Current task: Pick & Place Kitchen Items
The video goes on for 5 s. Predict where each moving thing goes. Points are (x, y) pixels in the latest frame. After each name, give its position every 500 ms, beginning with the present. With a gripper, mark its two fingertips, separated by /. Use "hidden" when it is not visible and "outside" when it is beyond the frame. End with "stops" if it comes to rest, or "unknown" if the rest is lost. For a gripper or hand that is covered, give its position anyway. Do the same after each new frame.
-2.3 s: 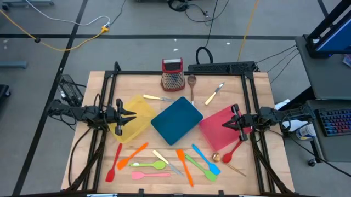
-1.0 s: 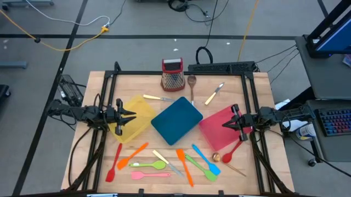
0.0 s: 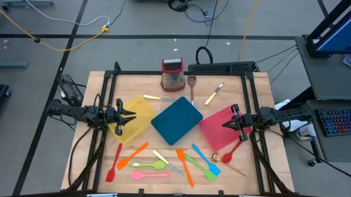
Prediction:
robot's left gripper: (136, 114)/(136, 117) (136, 114)/(136, 117) (137, 115)/(137, 118) (137, 115)/(137, 118) (137, 115)/(137, 118) (137, 115)/(137, 118) (137, 115)/(137, 118) (134, 105)/(134, 109) (137, 94)/(139, 97) (142, 94)/(143, 97) (143, 93)/(144, 96)
robot's right gripper: (223, 126)/(223, 125) (223, 126)/(223, 125) (223, 126)/(223, 125) (223, 124)/(223, 124) (223, 124)/(223, 124) (224, 123)/(224, 123) (230, 98)/(230, 98) (235, 92)/(235, 92) (210, 85)/(212, 82) (207, 83)/(208, 80) (210, 85)/(211, 82)

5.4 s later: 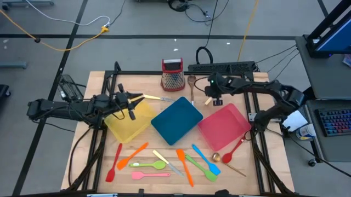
robot's right gripper: (210, 92)/(210, 89) (211, 96)/(211, 93) (209, 91)/(209, 89) (212, 93)/(212, 90) (216, 99)/(215, 95) (216, 95)/(214, 91) (208, 91)/(208, 88) (213, 96)/(212, 93) (212, 98)/(212, 95) (212, 99)/(211, 96) (212, 99)/(211, 98)

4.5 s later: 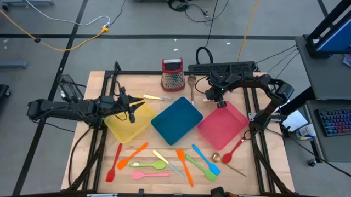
cream-handled knife: (216, 95) (217, 95) (218, 95) (215, 102) (212, 117) (219, 123) stops
robot's left gripper: (144, 99)/(145, 102) (144, 99)/(145, 102) (144, 99)/(145, 102) (144, 99)/(145, 102) (144, 99)/(145, 102) (144, 101)/(145, 103) (145, 102)/(146, 105) (145, 102)/(146, 105) (146, 98)/(146, 101) (157, 99)/(157, 102) (160, 92)/(161, 95)
robot's right gripper: (212, 99)/(211, 96) (212, 99)/(211, 98) (209, 94)/(209, 92) (204, 104)/(203, 102) (206, 121)/(205, 119) (216, 124)/(215, 123) (214, 126)/(213, 124) (211, 126)/(210, 122) (205, 122)/(205, 118) (199, 118)/(199, 114) (198, 119)/(198, 115)

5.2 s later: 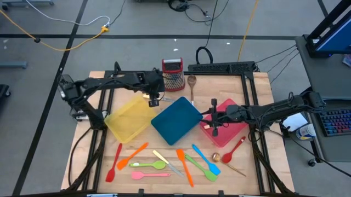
cream-handled knife: (158, 98) (158, 98) (158, 98) (159, 100) (159, 100) (158, 95) (166, 93) (174, 92) (179, 95) (182, 96) (183, 96)
robot's left gripper: (158, 92)/(159, 95) (158, 94)/(157, 100) (157, 97)/(157, 103) (157, 101)/(156, 103) (156, 99)/(156, 101) (155, 94)/(154, 96) (159, 91)/(159, 92) (171, 91)/(172, 93) (175, 93)/(176, 95) (181, 95)/(181, 97) (180, 95)/(181, 98)
robot's right gripper: (197, 119)/(197, 115) (197, 120)/(197, 115) (197, 119)/(197, 115) (197, 119)/(197, 115) (197, 119)/(197, 115) (190, 120)/(190, 116) (184, 110)/(185, 106) (186, 99)/(188, 96) (187, 98)/(188, 95) (188, 96)/(190, 92) (189, 94)/(189, 94)

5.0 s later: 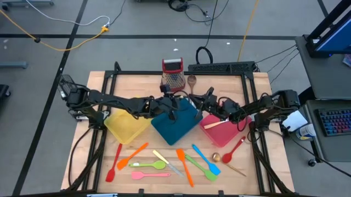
cream-handled knife: (217, 124) (217, 124) (217, 124) (217, 124) (217, 123) (211, 128) stops
cream-handled knife: (183, 96) (189, 102) (203, 109) (214, 115) (217, 122) (211, 132) (212, 132) (216, 134) (218, 135) stops
pink tray: (224, 123) (224, 123) (224, 123) (224, 123) (224, 123) (218, 129) stops
robot's left gripper: (180, 95)/(181, 98) (178, 99)/(179, 104) (172, 102)/(172, 106) (170, 103)/(171, 106) (167, 103)/(168, 106) (167, 103)/(168, 106) (167, 103)/(167, 106) (162, 101)/(163, 104) (161, 101)/(161, 104) (151, 107)/(152, 110) (148, 117)/(147, 120)
robot's right gripper: (189, 94)/(189, 94) (191, 100)/(191, 100) (211, 105)/(211, 105) (221, 108)/(221, 108) (225, 112)/(225, 112) (218, 122)/(218, 122) (218, 121)/(219, 118) (218, 119)/(220, 115) (218, 117)/(221, 112) (213, 117)/(214, 112) (207, 118)/(208, 112)

